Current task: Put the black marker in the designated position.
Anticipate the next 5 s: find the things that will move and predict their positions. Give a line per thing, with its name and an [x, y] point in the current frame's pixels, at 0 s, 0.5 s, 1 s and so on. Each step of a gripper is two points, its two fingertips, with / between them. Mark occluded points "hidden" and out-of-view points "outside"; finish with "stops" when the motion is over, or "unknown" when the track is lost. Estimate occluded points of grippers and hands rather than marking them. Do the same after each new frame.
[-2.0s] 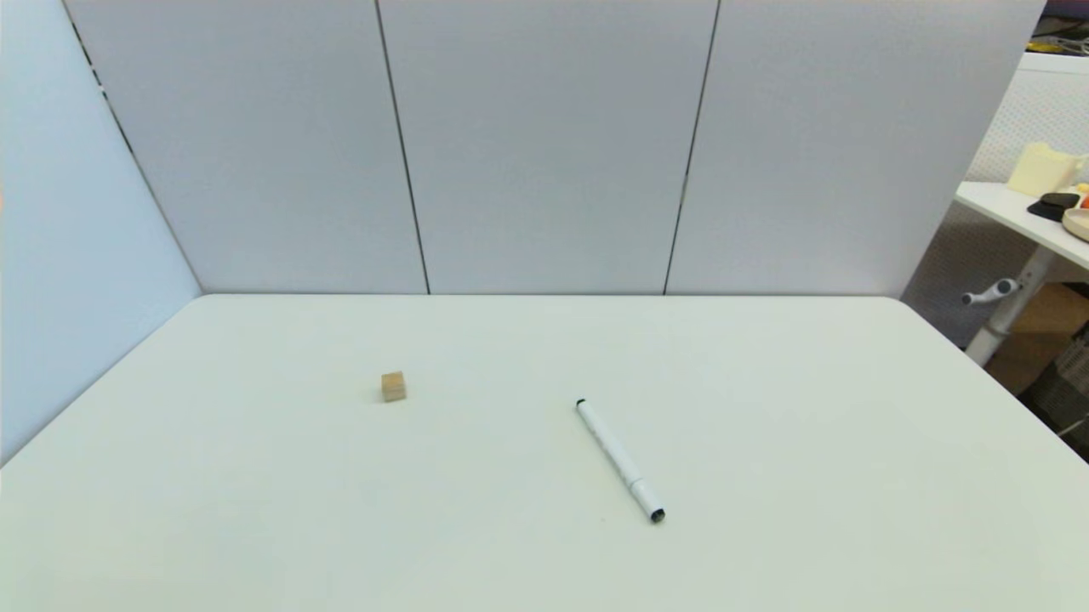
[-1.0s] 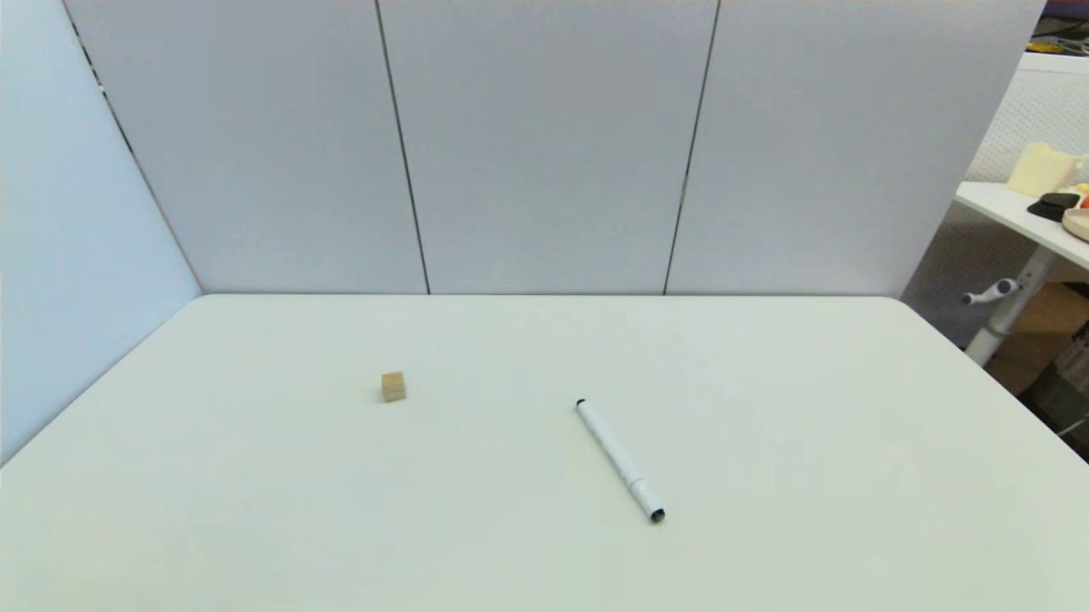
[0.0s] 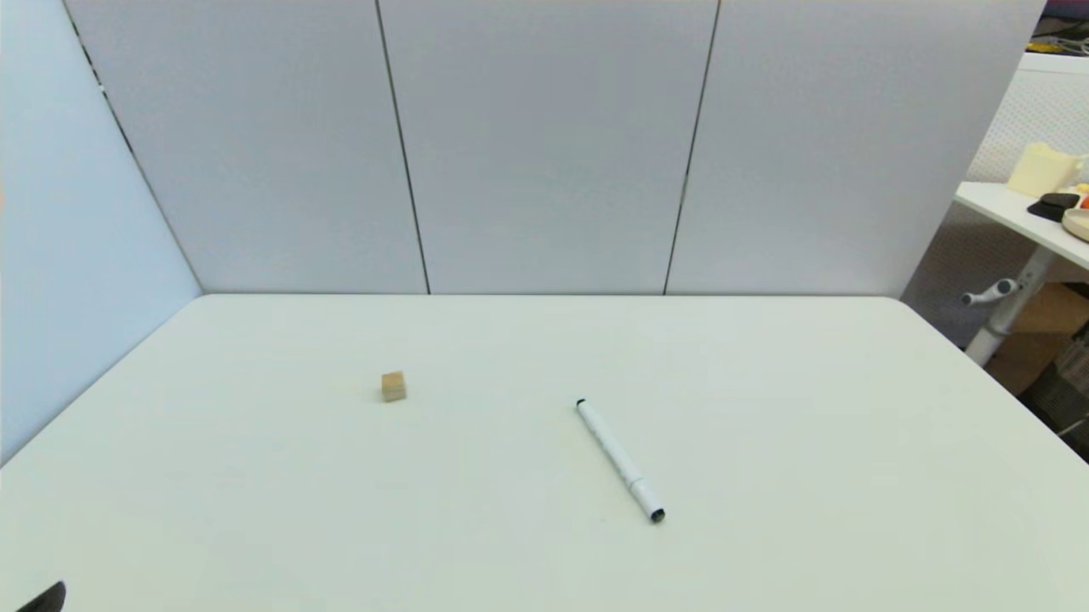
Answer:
robot's left gripper: outside/[59, 581] [208, 346]/[275, 430] [446, 310]/[501, 377] [558, 318]/[629, 369] [582, 347]/[664, 385] [568, 358]/[652, 391] [566, 372]/[654, 397] [561, 380]/[651, 393] [560, 406]/[649, 405] [558, 411]/[644, 409] [563, 418]/[649, 419]

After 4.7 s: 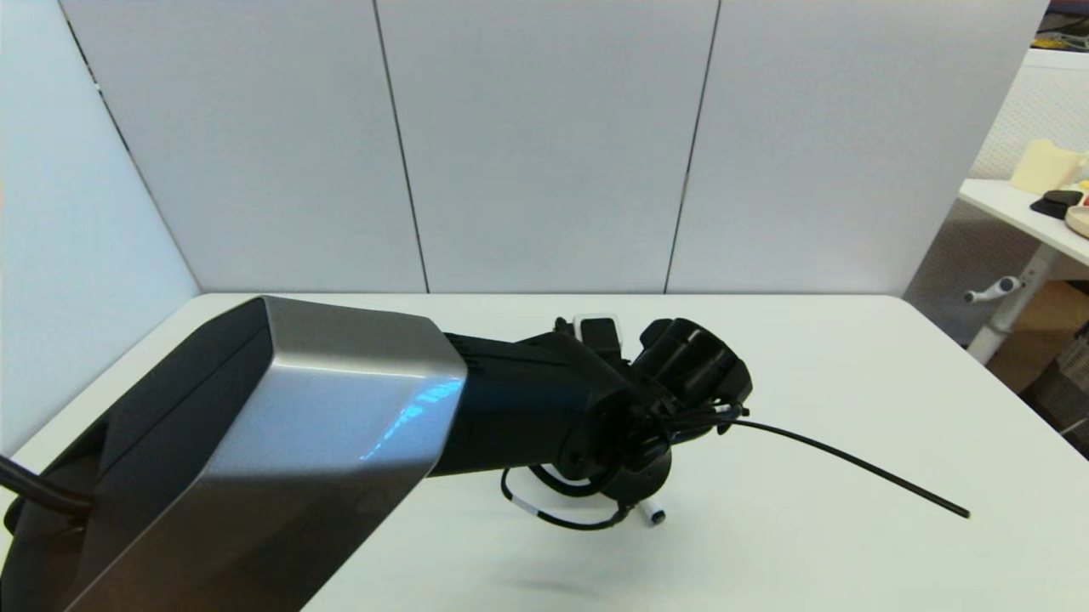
white marker with black ends: [619, 459] hidden hidden hidden hidden hidden hidden [593, 459] [498, 407] [370, 359] [312, 354]
robot's left gripper: [559, 414]/[645, 413] [564, 420]/[650, 421] [563, 422]/[648, 423] [563, 424]/[648, 425] [562, 424]/[648, 425] [566, 424]/[644, 425] [597, 423]/[611, 423] [598, 417]/[606, 417] [503, 357]/[511, 358] [379, 306]/[387, 307] [331, 317]/[337, 319]

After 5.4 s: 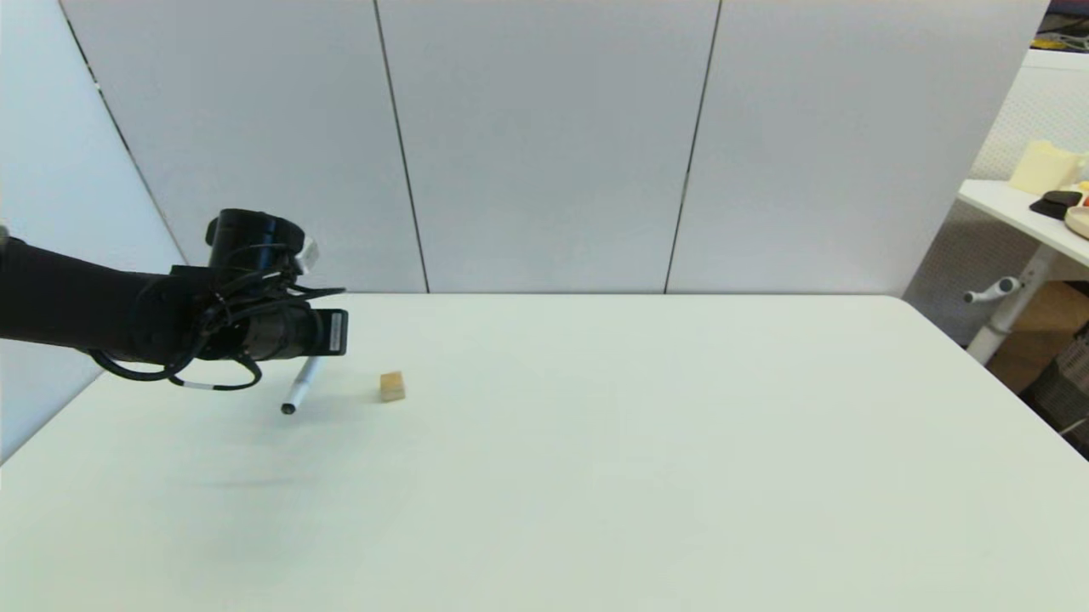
white marker with black ends: [313, 369] [319, 375] [322, 381] stops
robot's left gripper: [326, 331]/[333, 332] [333, 343]/[340, 343] [337, 351]/[343, 351] [339, 351]/[345, 351] [340, 353]/[347, 354] [323, 352]/[365, 353] [281, 302]/[348, 303] [135, 265]/[238, 267] outside/[45, 479] outside outside

